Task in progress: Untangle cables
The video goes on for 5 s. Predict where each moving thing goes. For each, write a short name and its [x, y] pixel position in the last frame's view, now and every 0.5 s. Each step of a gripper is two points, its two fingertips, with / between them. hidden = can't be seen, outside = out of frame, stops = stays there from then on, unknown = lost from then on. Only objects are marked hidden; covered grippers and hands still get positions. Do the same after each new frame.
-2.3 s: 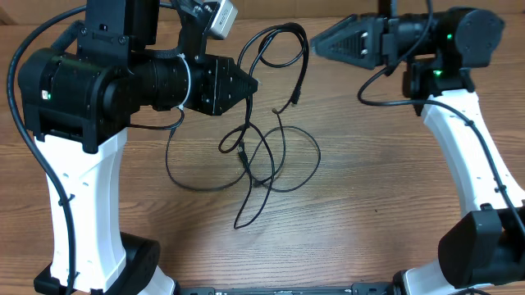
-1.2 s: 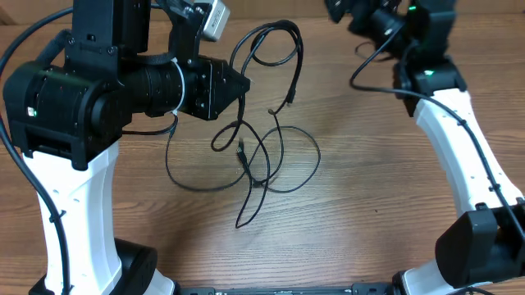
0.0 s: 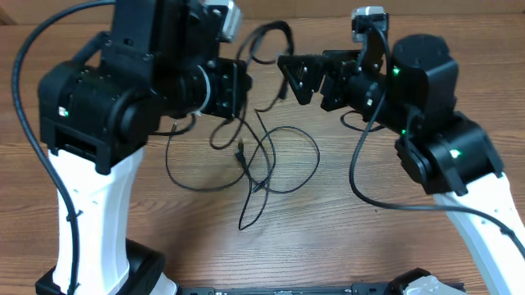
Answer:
short black USB cable: [256, 105] [267, 119] [180, 131] [182, 120] [180, 116] [179, 111] [181, 97] [175, 54] [205, 51] [261, 72] [254, 111]
black cable with silver plug: [258, 111] [272, 121] [272, 141] [258, 152] [258, 152] [258, 152] [255, 152] [274, 114] [327, 110] stops
long thin black cable: [246, 161] [246, 161] [246, 161] [246, 161] [246, 161] [246, 161] [246, 161] [246, 153] [259, 143] stops
robot's left gripper: [255, 85]/[255, 85] [259, 83]/[259, 83] [130, 76]/[130, 76] [141, 66]/[141, 66] [137, 61]/[137, 61] [132, 50]/[132, 49] [128, 39]/[128, 39] [106, 43]/[107, 43] [153, 41]/[153, 41] [224, 56]/[224, 56] [235, 59]/[235, 59]
robot's right gripper: [282, 62]/[321, 56] [288, 52]/[327, 55] [332, 36]/[370, 48] [313, 82]/[350, 86] [259, 156]/[288, 137] [238, 173]/[257, 153] [231, 164]/[231, 164] [284, 25]/[284, 25] outside [293, 45]/[300, 40] [277, 75]/[287, 63]

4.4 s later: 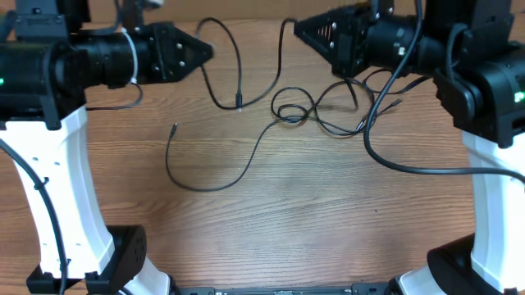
short black USB cable: [262, 64] [255, 103] [257, 115] [258, 114] [262, 99] [260, 79] [271, 68] [370, 69] [480, 92] [505, 139] [507, 149]
robot's left gripper: [216, 52]/[216, 52] [234, 59]/[234, 59] [236, 30]/[236, 30] [235, 11]/[235, 11] outside outside [180, 35]/[190, 12] [188, 61]/[203, 46] [200, 65]/[218, 53] [201, 65]/[219, 54] [215, 72]/[238, 63]
robot's right gripper: [299, 35]/[299, 35] [282, 72]/[290, 63] [247, 110]/[258, 84] [243, 107]/[254, 75] [237, 83]/[242, 69] [249, 69]/[249, 69] [251, 16]/[251, 16] outside outside outside outside

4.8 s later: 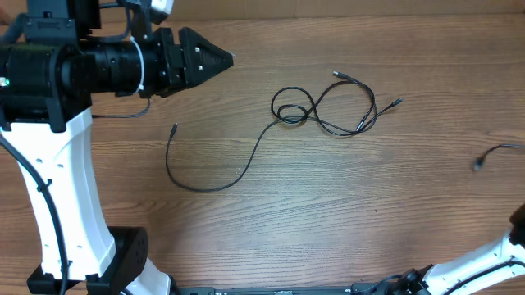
short black USB cable: [507, 149] [506, 149] [505, 148] [504, 147] [499, 149] stops
black cable with silver plug: [328, 110] [328, 110] [328, 110] [328, 110] [328, 110] [328, 110] [328, 110] [323, 105] [304, 87] [297, 77] [296, 75]
robot's left gripper: [212, 69]/[232, 60] [212, 72]/[238, 63] [203, 69]/[233, 60] [196, 70]/[227, 62] [194, 70]/[227, 62] [194, 69]/[227, 62] [194, 68]/[227, 63] [193, 68]/[227, 63] [189, 68]/[226, 63] [180, 68]/[224, 62] [205, 72]/[248, 68]
robot's right gripper: outside outside [486, 8]/[519, 29] [349, 73]/[382, 82] [303, 105]/[325, 112] [289, 107]/[310, 125] [293, 112]/[304, 129] [291, 114]/[291, 114] [280, 82]/[280, 82] [297, 40]/[297, 40] [313, 23]/[313, 23]

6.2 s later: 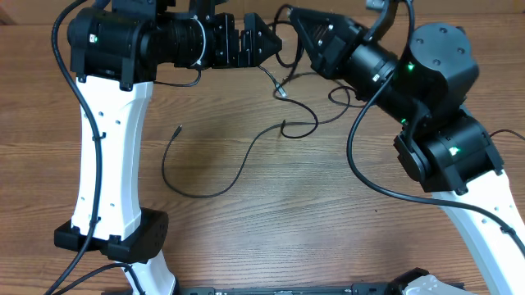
black cable with silver plug: [292, 74] [278, 64] [269, 107] [267, 132] [267, 133] [267, 134] [267, 134] [267, 134] [267, 125] [262, 72] [261, 64]
robot's left gripper: [241, 50]/[281, 45] [235, 55]/[280, 51] [233, 70]/[267, 65] [229, 81]/[265, 75] [158, 63]/[185, 44] [150, 59]/[179, 43] [152, 58]/[180, 43] [153, 58]/[181, 42] [156, 58]/[184, 43] [167, 61]/[199, 47] [190, 68]/[227, 60]
robot's right gripper: [295, 16]/[295, 16] [282, 10]/[282, 10] [313, 7]/[313, 7] [294, 74]/[316, 82] [272, 95]/[297, 103] [242, 124]/[266, 131] [231, 115]/[251, 124] [243, 126]/[247, 129] [241, 112]/[241, 112] [254, 48]/[254, 48] [260, 39]/[260, 39]

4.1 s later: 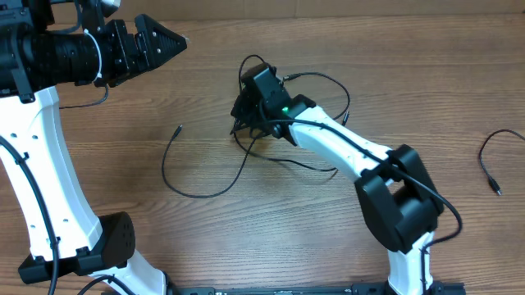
black cable with silver plug: [267, 123] [261, 59] [261, 66] [258, 71] [247, 70] [230, 68] [237, 69] [240, 78] [248, 78] [255, 75] [256, 75]
robot's left gripper: [155, 59]/[184, 43] [179, 63]/[212, 51] [188, 67]/[226, 58] [187, 63]/[225, 53] [190, 60]/[221, 51] [218, 59]/[218, 58] [220, 68]/[220, 68] [216, 68]/[216, 68] [233, 67]/[233, 66] [252, 55]/[252, 55] [254, 50]/[254, 50]
robot's right gripper: [242, 106]/[242, 106] [258, 42]/[258, 42] [262, 38]/[262, 38] [262, 45]/[262, 45] [240, 46]/[240, 46] [222, 42]/[222, 42] [216, 41]/[220, 41] [216, 55]/[227, 55] [248, 49]/[266, 54] [243, 31]/[258, 34] [235, 18]/[242, 18]

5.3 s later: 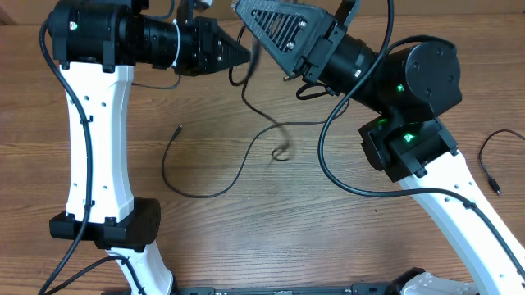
black cable with silver plug: [256, 75] [252, 75] [242, 70] [238, 69] [242, 73] [234, 73] [207, 67] [204, 65] [208, 61] [219, 58] [222, 60]
robot's left gripper: [248, 56]/[248, 56] [230, 40]/[230, 40] [211, 25]/[211, 25] [217, 23]/[217, 23] [224, 27]/[224, 27] [230, 37]/[230, 37] [160, 43]/[160, 43] [140, 46]/[140, 46] [186, 21]/[186, 21] [207, 2]/[207, 2] outside
robot's right gripper: [242, 8]/[243, 5] [237, 37]/[246, 42] [240, 50]/[257, 50] [230, 31]/[244, 22] [212, 49]/[213, 21] [222, 59]/[214, 15] [245, 25]/outside [250, 20]/[254, 8] [242, 49]/[258, 50] [235, 63]/[260, 70] [267, 76]/[302, 95]

